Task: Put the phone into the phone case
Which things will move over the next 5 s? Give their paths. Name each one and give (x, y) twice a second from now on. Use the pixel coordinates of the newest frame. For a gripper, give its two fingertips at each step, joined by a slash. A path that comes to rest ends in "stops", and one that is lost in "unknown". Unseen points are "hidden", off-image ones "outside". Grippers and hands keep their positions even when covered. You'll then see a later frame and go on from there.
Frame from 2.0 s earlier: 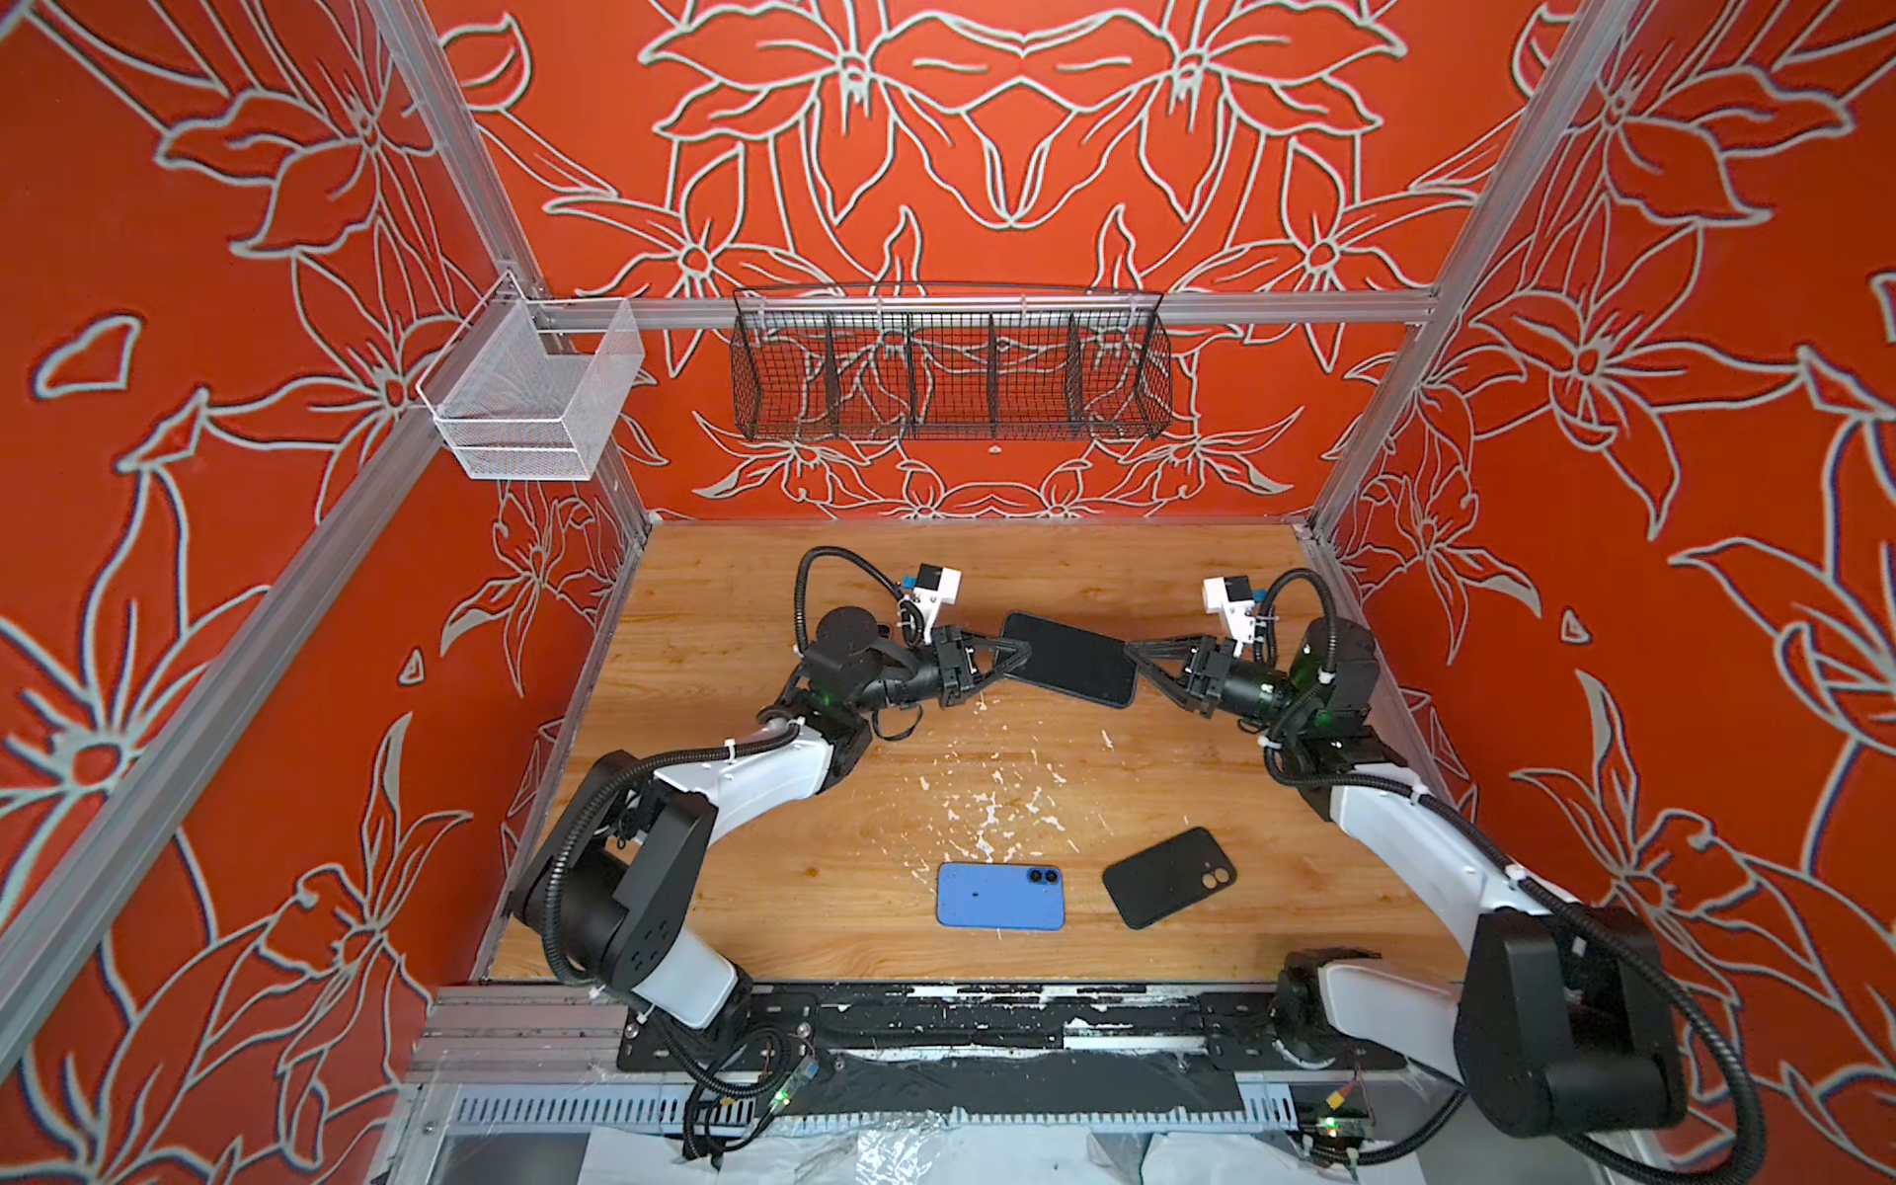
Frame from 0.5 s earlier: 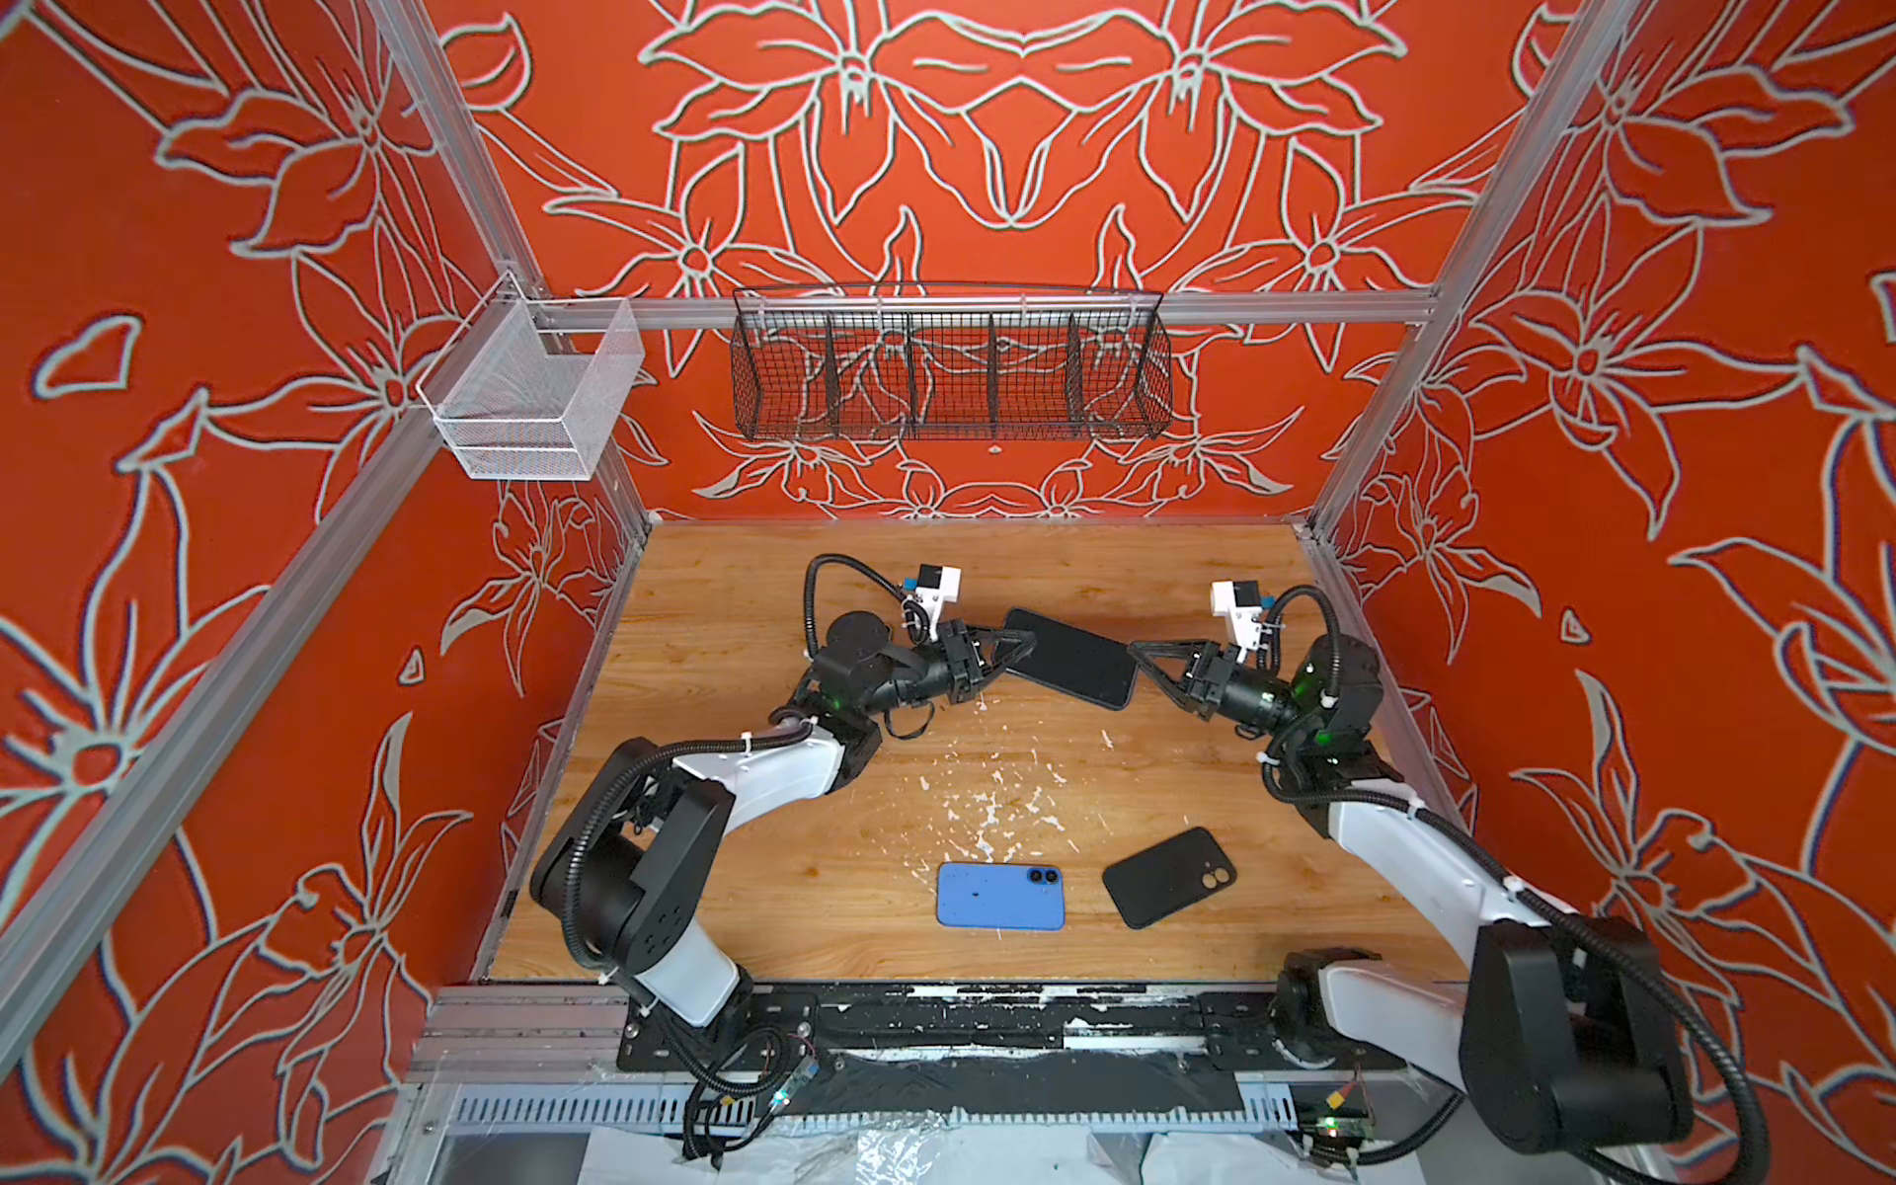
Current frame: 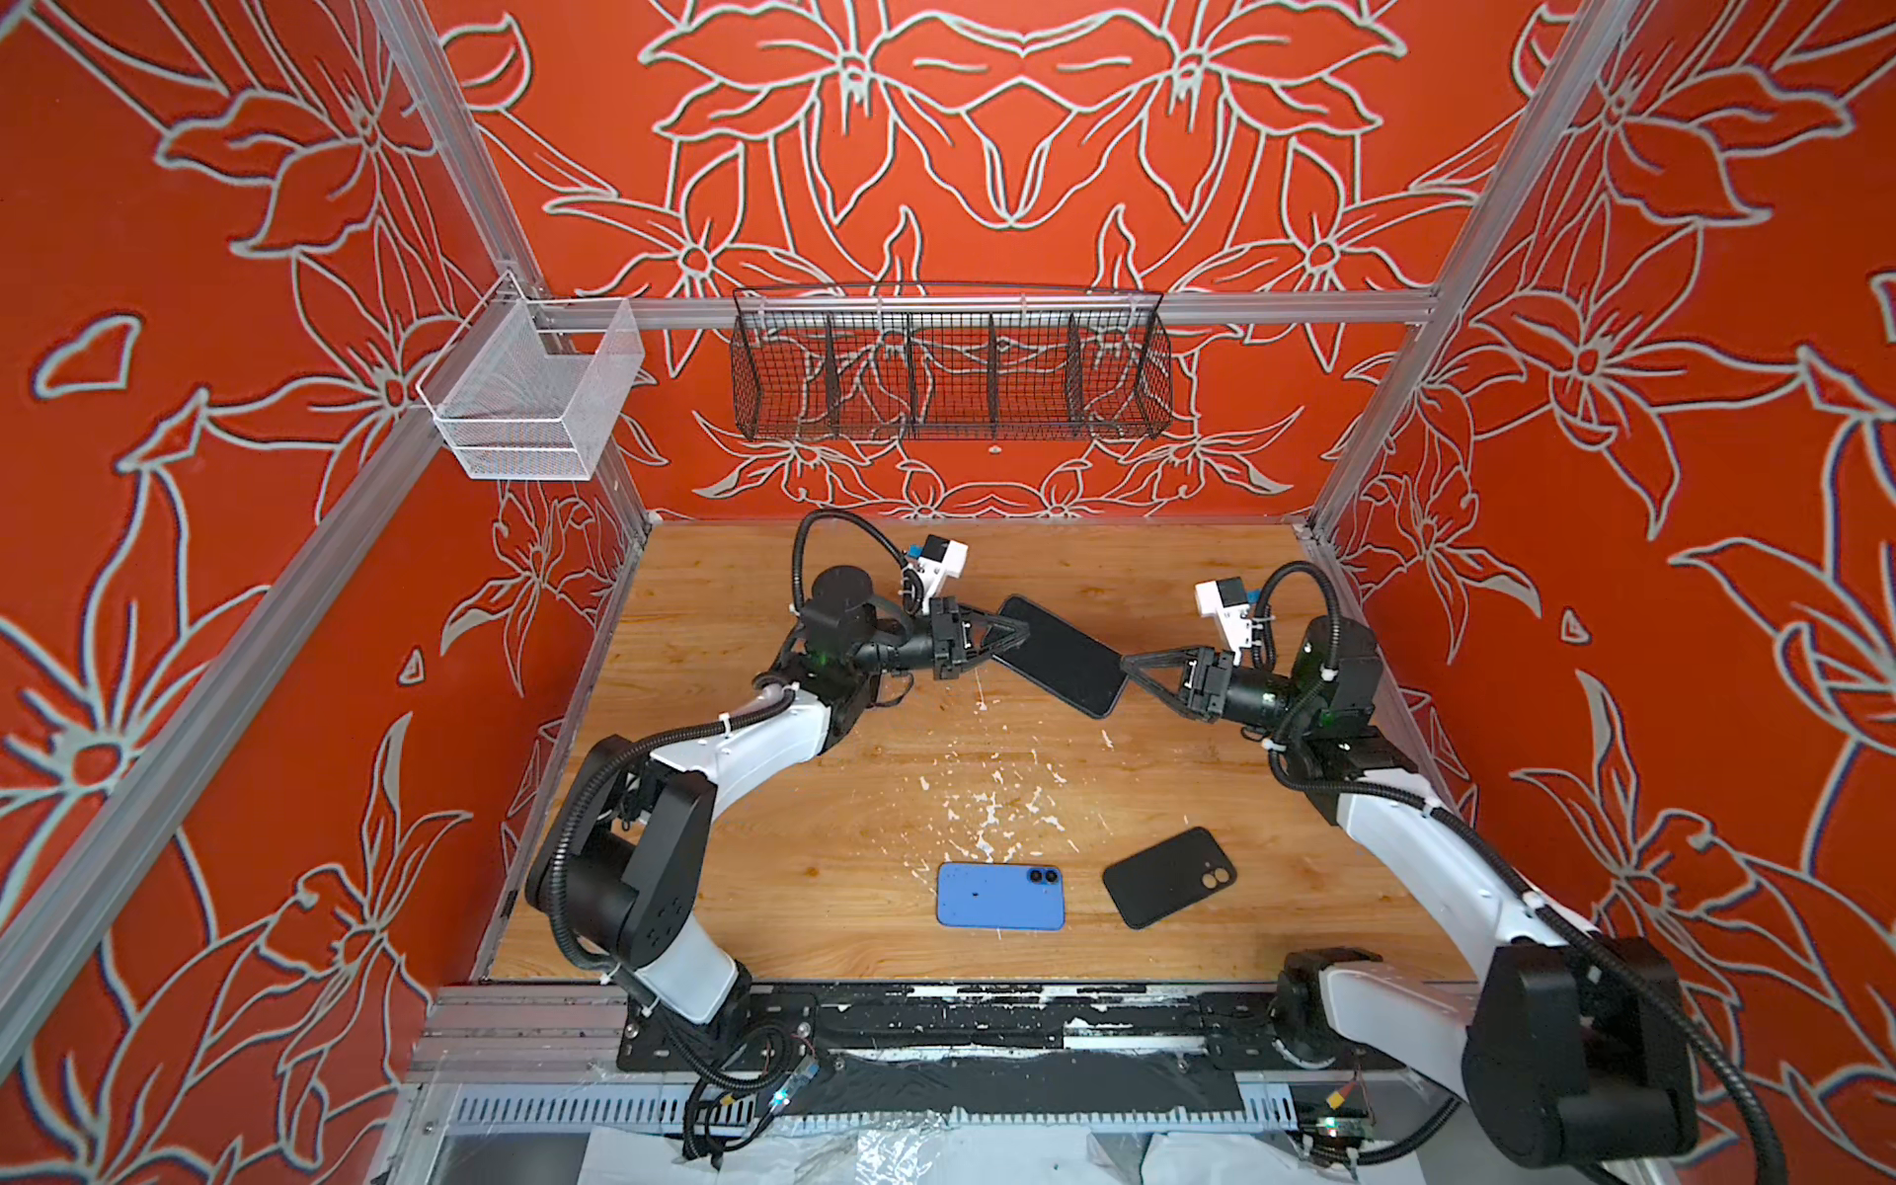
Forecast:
black cased phone: (1058, 655) (1058, 687) (1074, 663) (1089, 641) (1097, 626) (1101, 613) (1092, 617) stops
left gripper: (1028, 628)/(1022, 637) (1034, 652)/(1028, 661) (1036, 637)/(1020, 659) (1052, 638)/(1028, 671) (1080, 650)/(1063, 678) (1089, 646)/(1079, 665) (1078, 650)/(1073, 661) stops
right gripper: (1123, 658)/(1129, 672) (1087, 672)/(1096, 681) (1094, 658)/(1104, 672) (1101, 643)/(1111, 661) (1111, 630)/(1121, 654) (1113, 620)/(1128, 649) (1112, 610)/(1126, 636) (1115, 610)/(1124, 629) (1112, 630)/(1121, 645) (1108, 639)/(1117, 651) (1108, 656)/(1117, 666)

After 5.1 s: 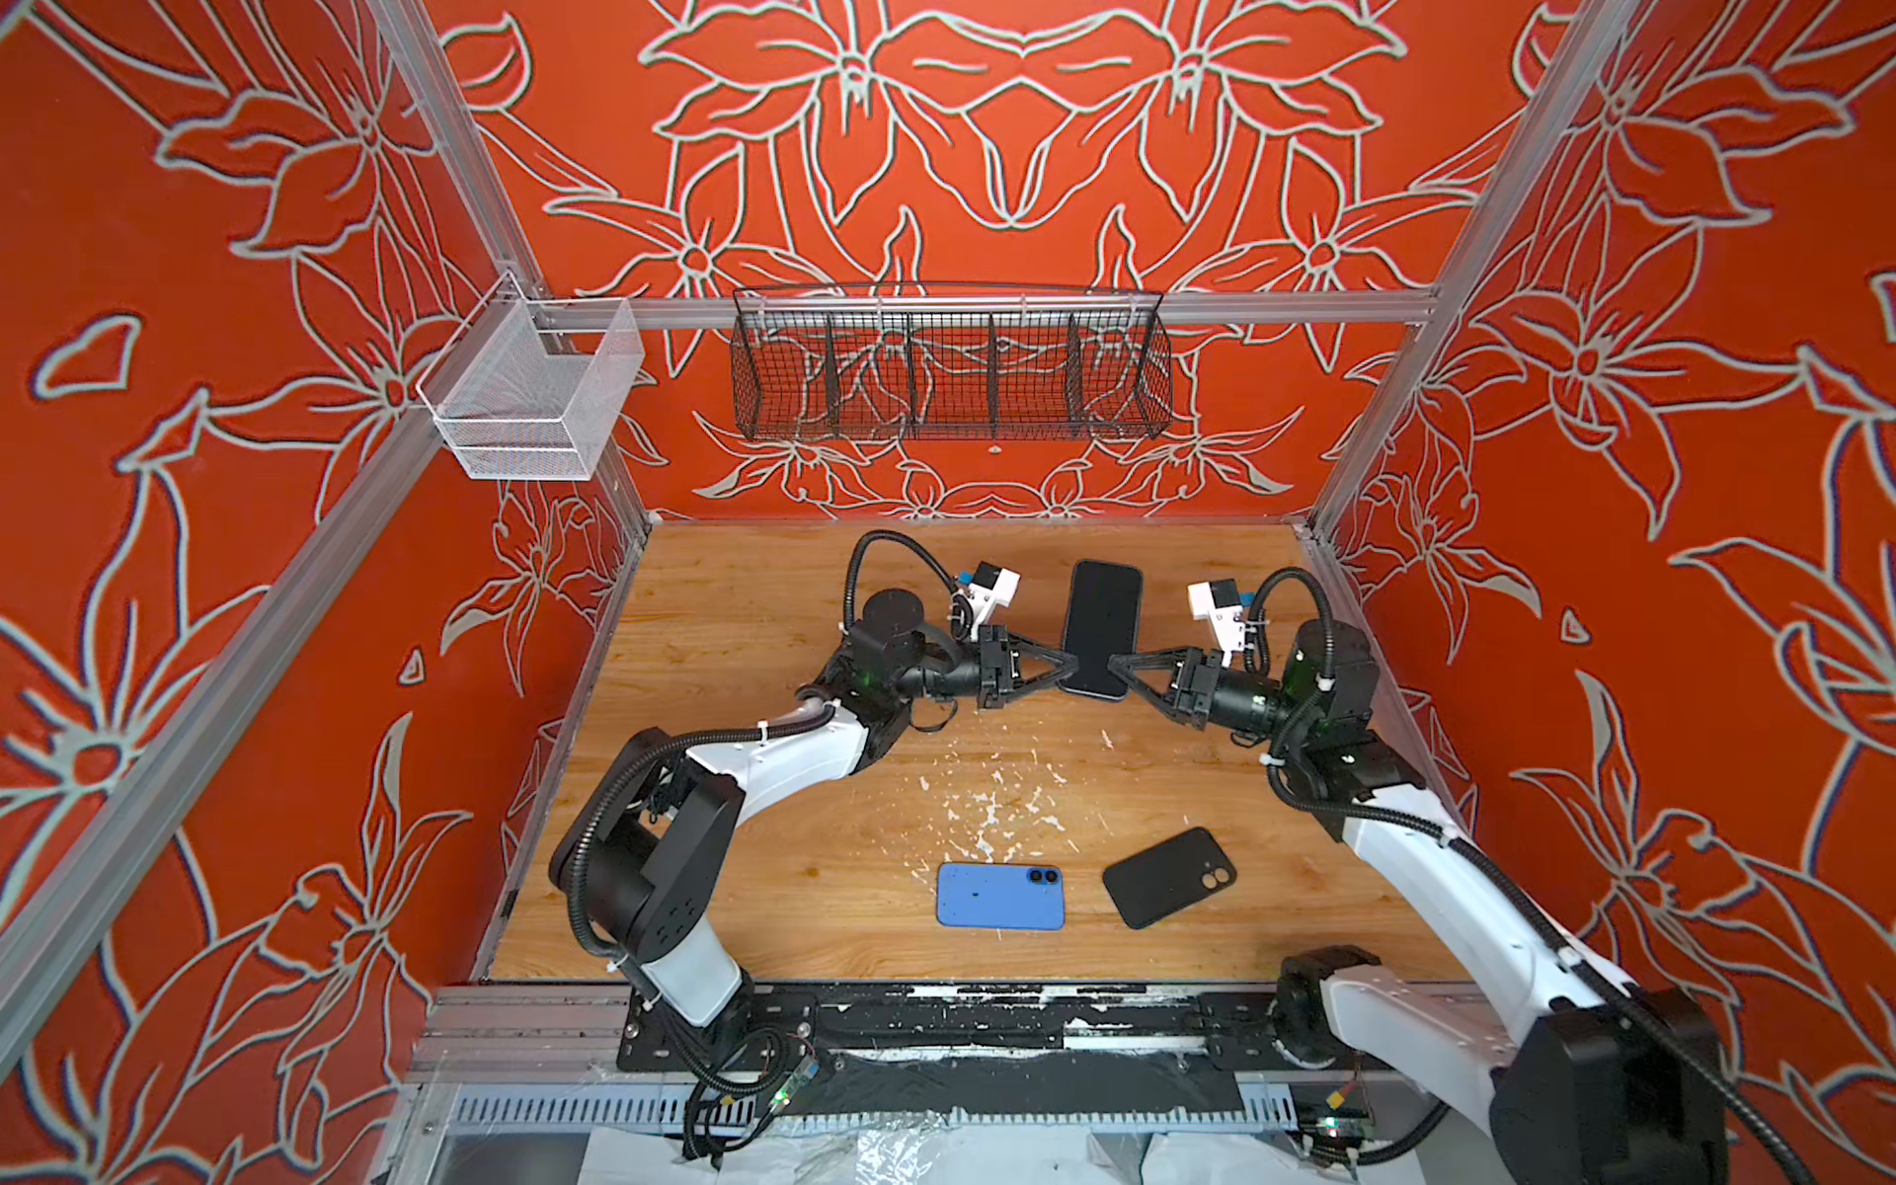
black cased phone: (1099, 628) (1105, 619) (1105, 611) (1105, 607) (1103, 610) (1100, 615) (1094, 630) (1048, 643) (992, 655) (936, 667) (923, 671)
left gripper: (1078, 658)/(1072, 667) (1081, 649)/(1075, 658) (1083, 640)/(1077, 651) (1084, 637)/(1078, 649) (1082, 639)/(1076, 649) (1079, 642)/(1073, 654) (1024, 607)/(1015, 619) (980, 616)/(972, 634) (943, 638)/(936, 664) (905, 659)/(899, 693) (912, 664)/(899, 701)
right gripper: (1108, 661)/(1117, 670) (1111, 658)/(1117, 670) (1107, 662)/(1113, 674) (1107, 660)/(1113, 674) (1106, 660)/(1112, 672) (1105, 668)/(1111, 677) (1105, 681)/(1111, 690) (1061, 687)/(1066, 697) (1005, 690)/(1010, 702) (950, 693)/(953, 707) (951, 681)/(957, 698)

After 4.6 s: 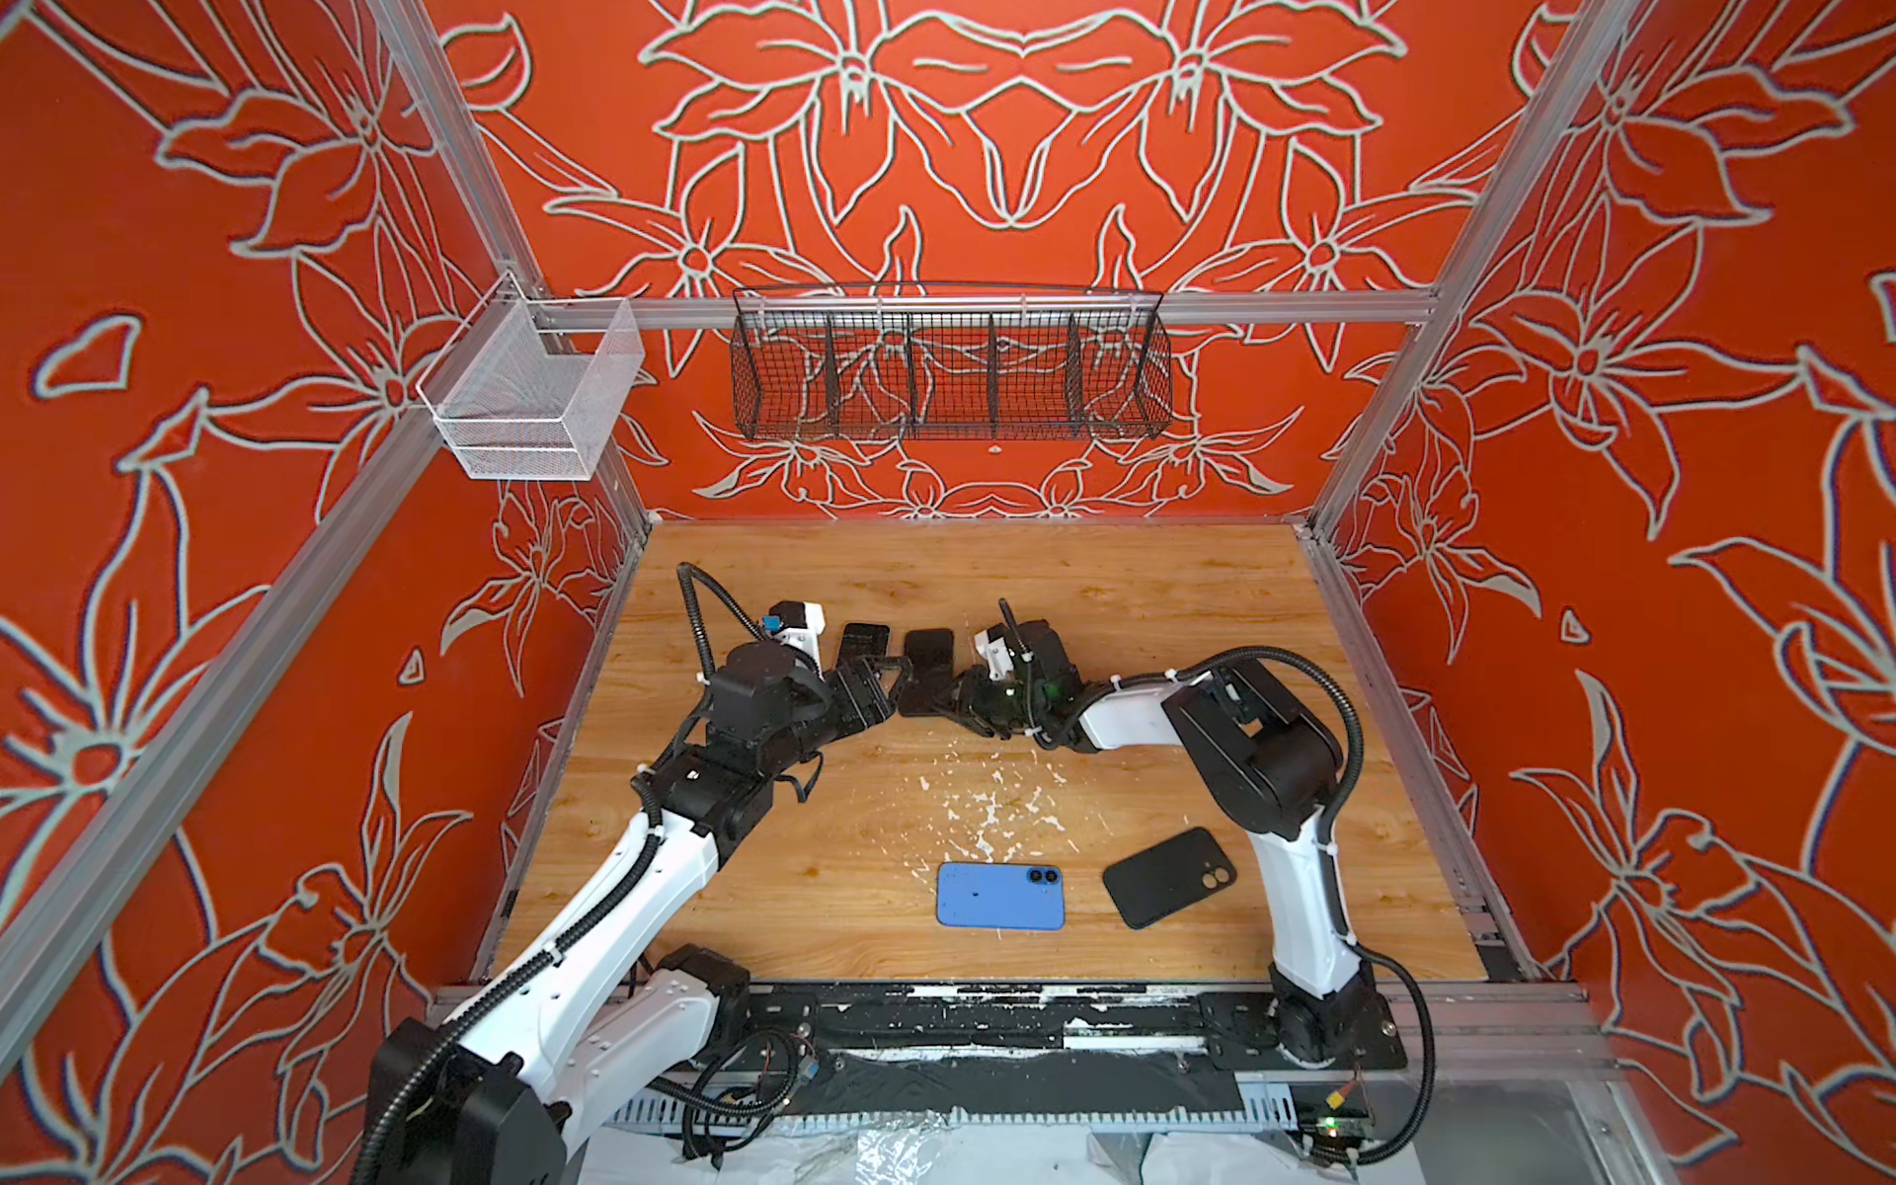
left gripper: (898, 664)/(892, 699) (916, 664)/(901, 701) (943, 696)/(930, 726) (974, 774)/(972, 788) (970, 840)/(945, 864) (974, 853)/(936, 885) (979, 847)/(938, 881) (983, 847)/(942, 880) (981, 847)/(942, 882) (980, 846)/(939, 879) (975, 832)/(932, 867)
right gripper: (939, 693)/(942, 708) (954, 678)/(961, 695) (1011, 708)/(1017, 725) (1098, 796)/(1103, 812) (1050, 852)/(1076, 874) (1023, 856)/(1059, 885) (1020, 851)/(1056, 880) (1013, 856)/(1055, 882) (1031, 869)/(1057, 890) (1016, 873)/(1051, 894) (1013, 861)/(1048, 882)

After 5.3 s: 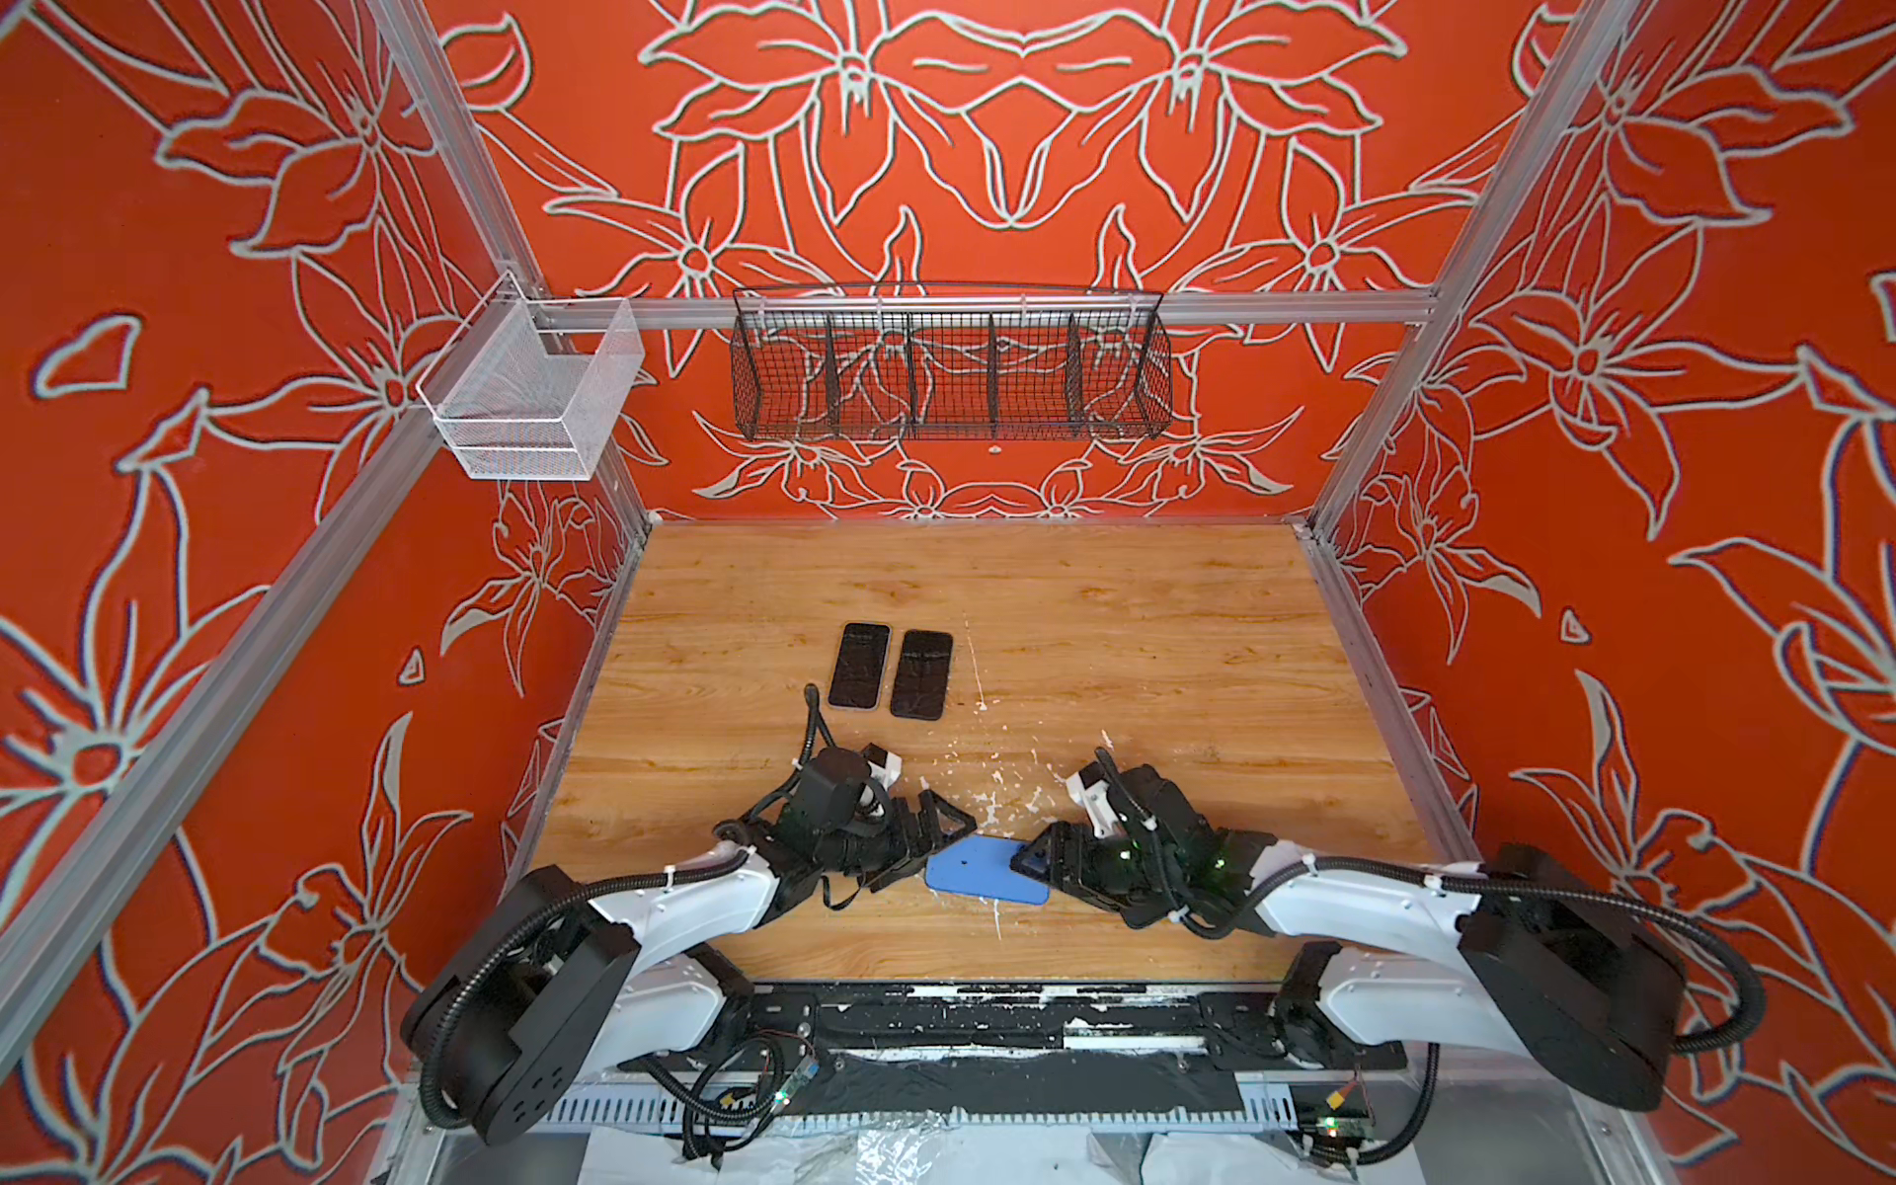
blue phone: (990, 868) (987, 864) (984, 859) (976, 847) (975, 844) (1000, 805) (1016, 736) (1003, 700) (995, 696) (991, 684) (991, 671)
left gripper: (975, 824)/(930, 862) (975, 824)/(928, 862) (972, 821)/(924, 859) (979, 838)/(937, 871) (979, 843)/(939, 874) (960, 803)/(925, 835) (957, 741)/(926, 773) (967, 711)/(950, 732) (966, 711)/(957, 724) (959, 706)/(950, 719) (956, 697)/(945, 711)
right gripper: (1013, 859)/(1046, 880) (1015, 855)/(1044, 876) (1013, 853)/(1040, 874) (993, 836)/(1015, 854) (997, 838)/(1014, 852) (1032, 804)/(1043, 816) (1057, 738)/(1066, 748) (1049, 701)/(1058, 712) (1046, 691)/(1057, 704) (1066, 673)/(1080, 690) (1114, 644)/(1123, 677)

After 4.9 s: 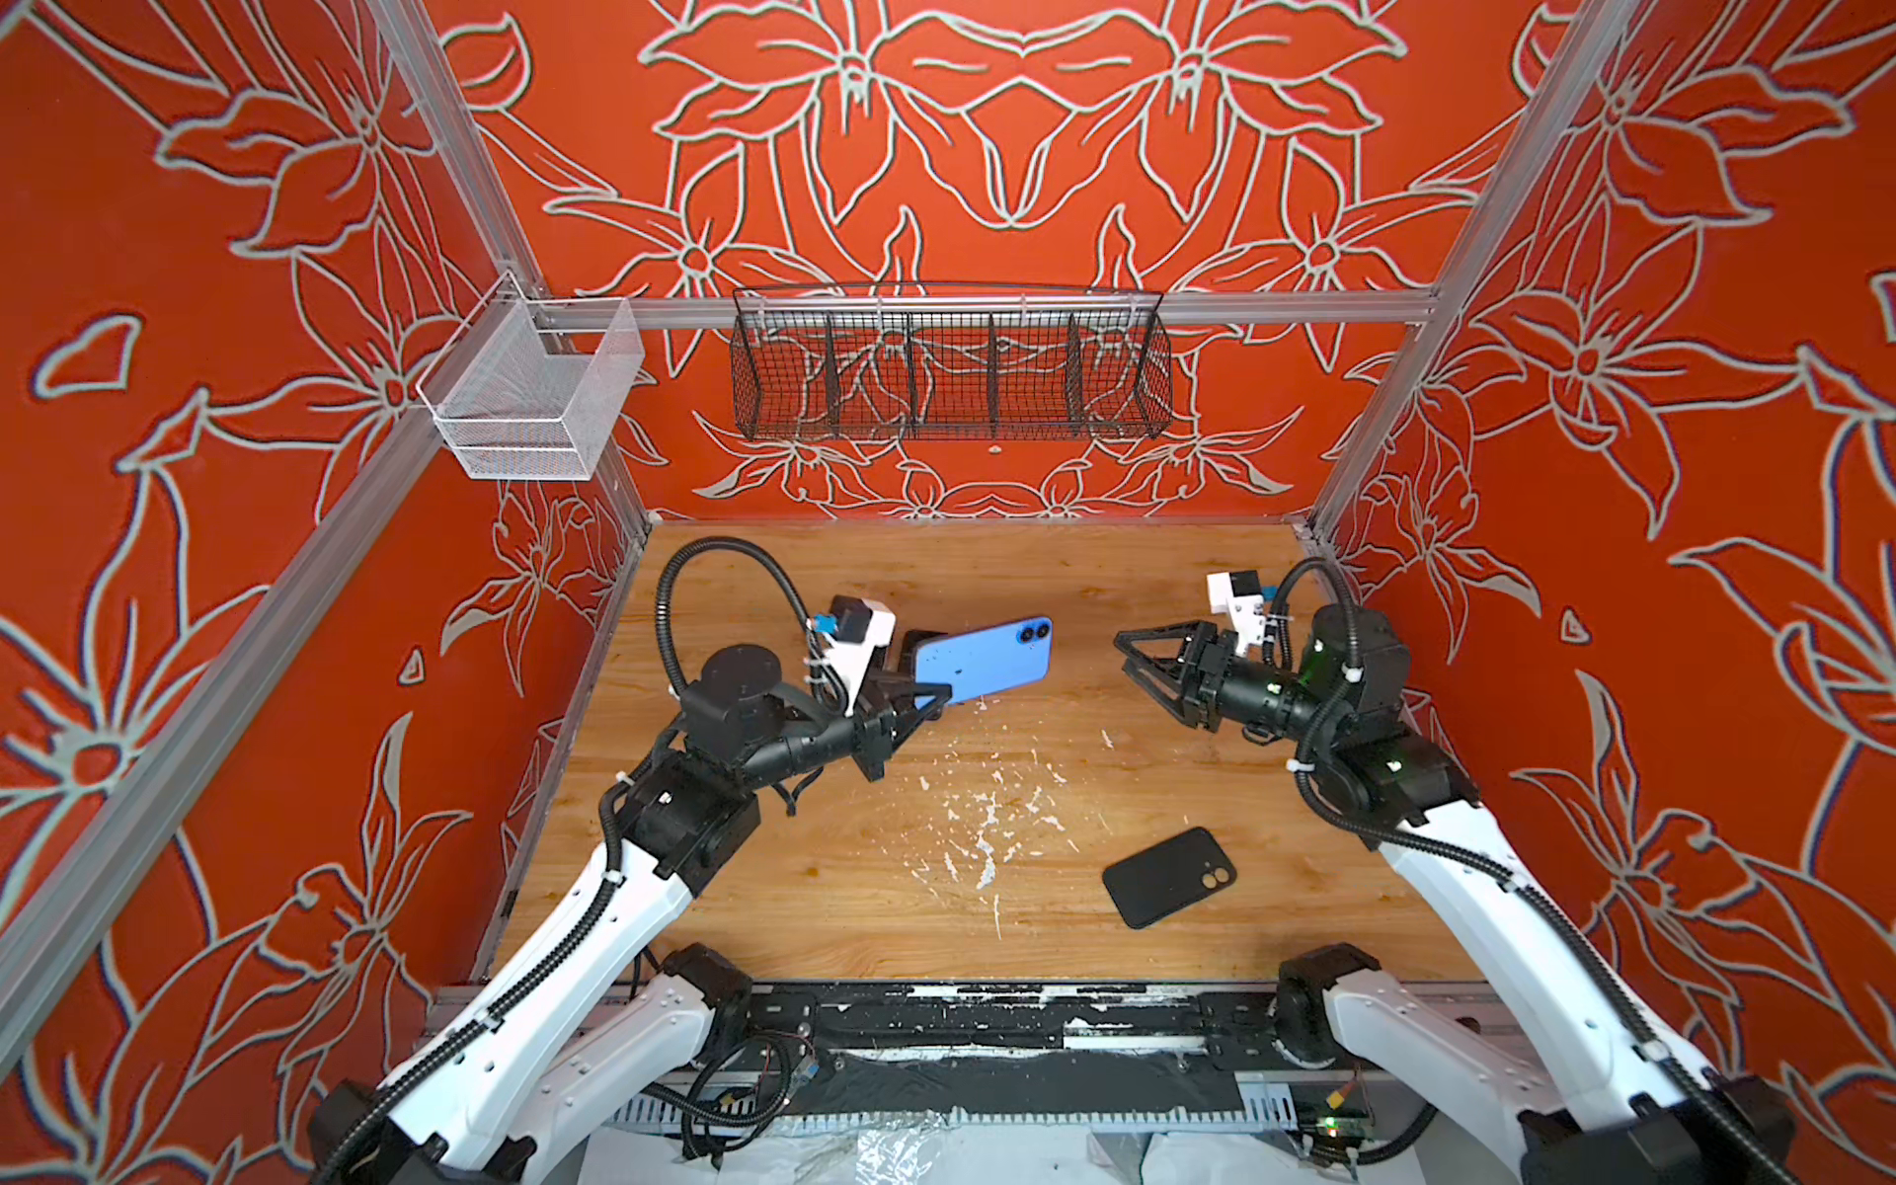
blue phone: (984, 661) (1019, 711) (1045, 737) (1058, 729) (1063, 702) (1183, 711) (1250, 733) (1281, 750) (1289, 758) (1294, 758) (1266, 766)
black phone case: (1167, 877) (1167, 877) (1167, 877) (1167, 877) (1167, 877) (1167, 877) (1167, 877) (1167, 877) (1167, 877) (1149, 873) (1065, 833)
left gripper: (951, 690)/(939, 705) (975, 722)/(969, 737) (995, 736)/(991, 752) (1010, 726)/(1001, 744) (984, 672)/(1007, 744) (962, 718)/(957, 747) (1007, 850)/(1037, 835) (1064, 932)/(1117, 896) (1100, 928)/(1141, 896) (1086, 909)/(1122, 886) (995, 842)/(1026, 831)
right gripper: (1117, 637)/(1126, 667) (1102, 674)/(1111, 717) (1093, 699)/(1107, 744) (1093, 705)/(1120, 738) (1108, 687)/(1132, 714) (1213, 697)/(1226, 718) (1276, 723)/(1281, 750) (1306, 745)/(1308, 773) (1314, 754)/(1317, 781) (1318, 755)/(1323, 782) (1290, 758)/(1303, 784)

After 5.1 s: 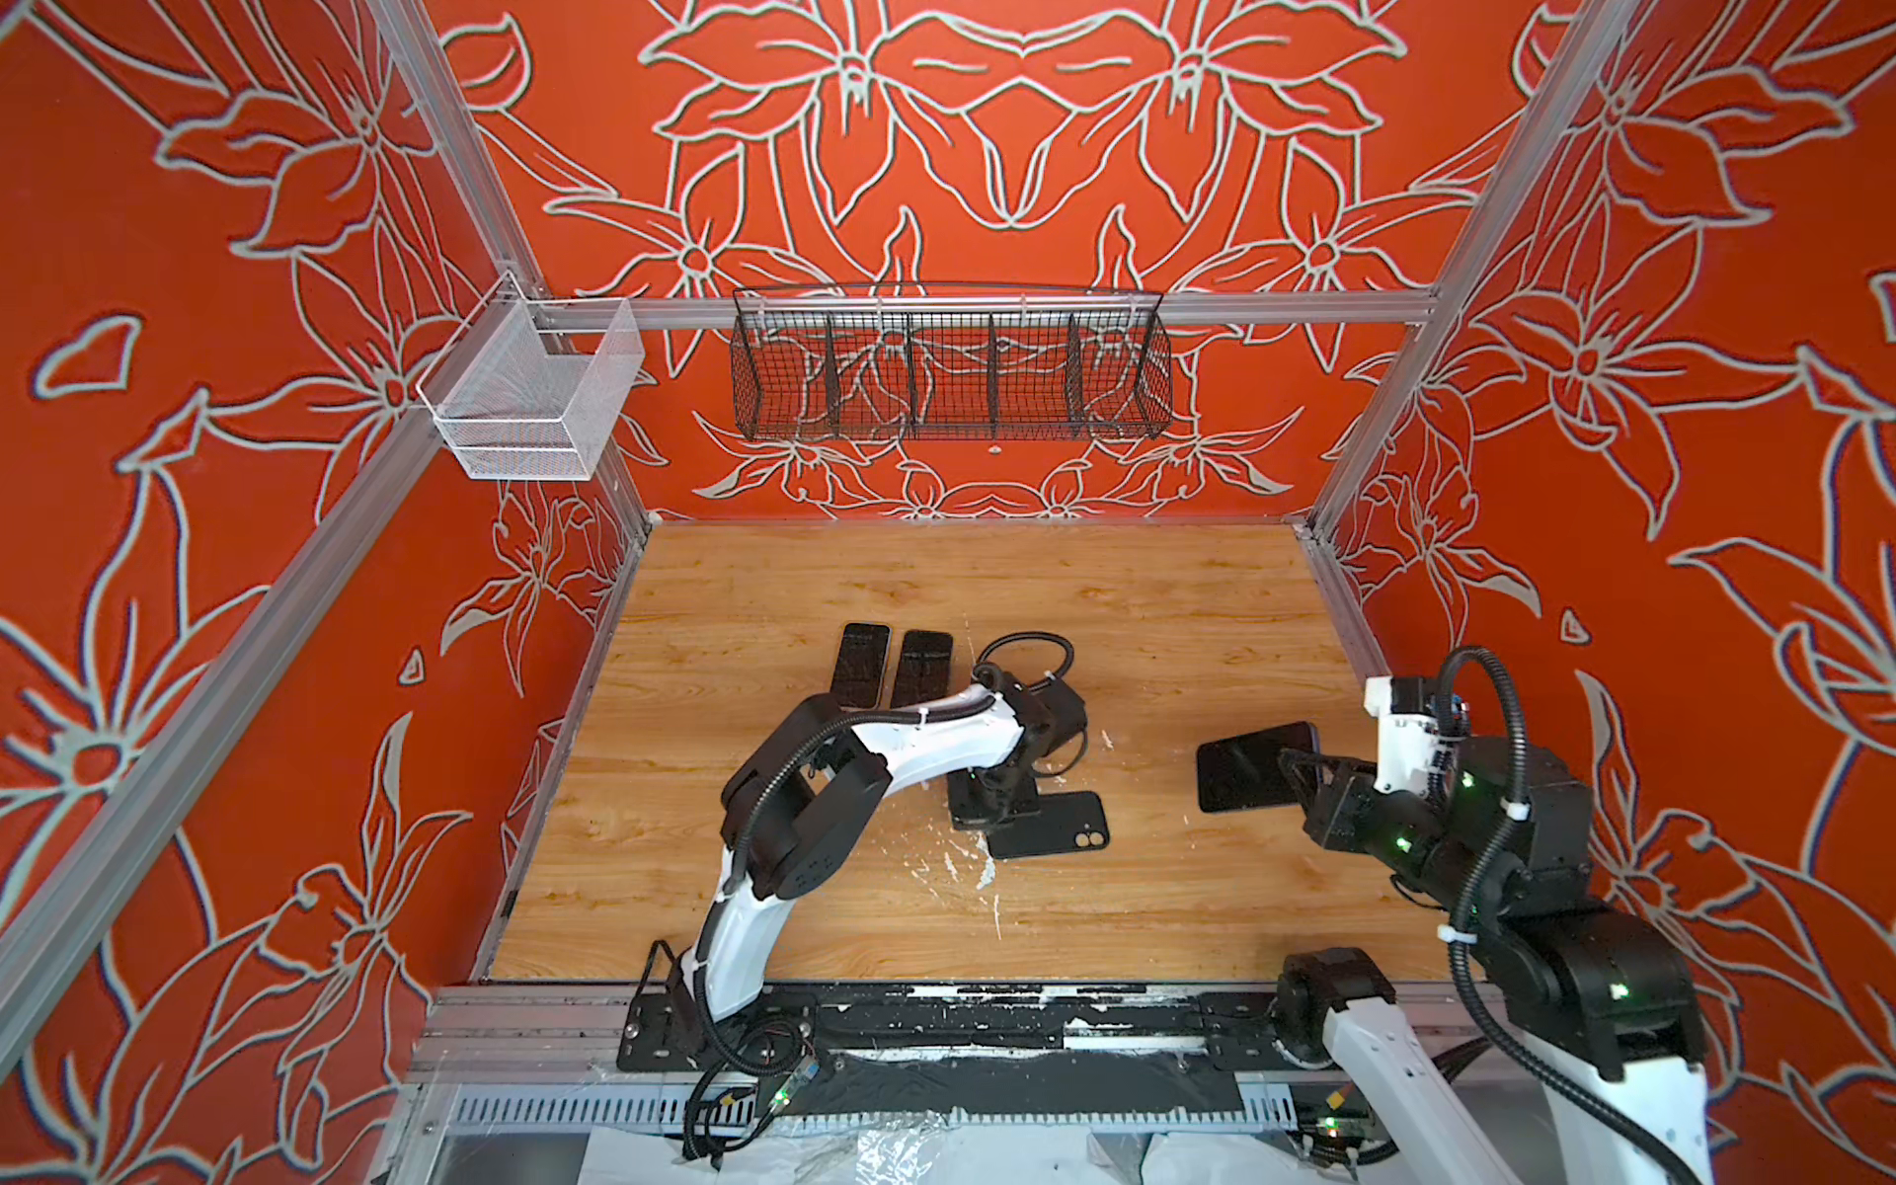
blue phone: (1259, 767) (1192, 787) (1120, 798) (1060, 800) (1039, 797) stops
left gripper: (975, 827)/(1004, 818) (935, 802)/(980, 795) (946, 745)/(944, 763) (958, 765)/(922, 808) (967, 771)/(929, 820) (975, 769)/(943, 818) (994, 758)/(955, 809) (1013, 748)/(965, 796) (1005, 754)/(958, 799) (1013, 773)/(975, 824) (1025, 776)/(981, 821)
right gripper: (1283, 758)/(1298, 785) (1221, 773)/(1236, 797) (1145, 776)/(1157, 795) (1086, 776)/(1100, 794) (1065, 775)/(1079, 795) (1051, 774)/(1066, 796) (1043, 772)/(1059, 794) (1048, 768)/(1066, 789) stops

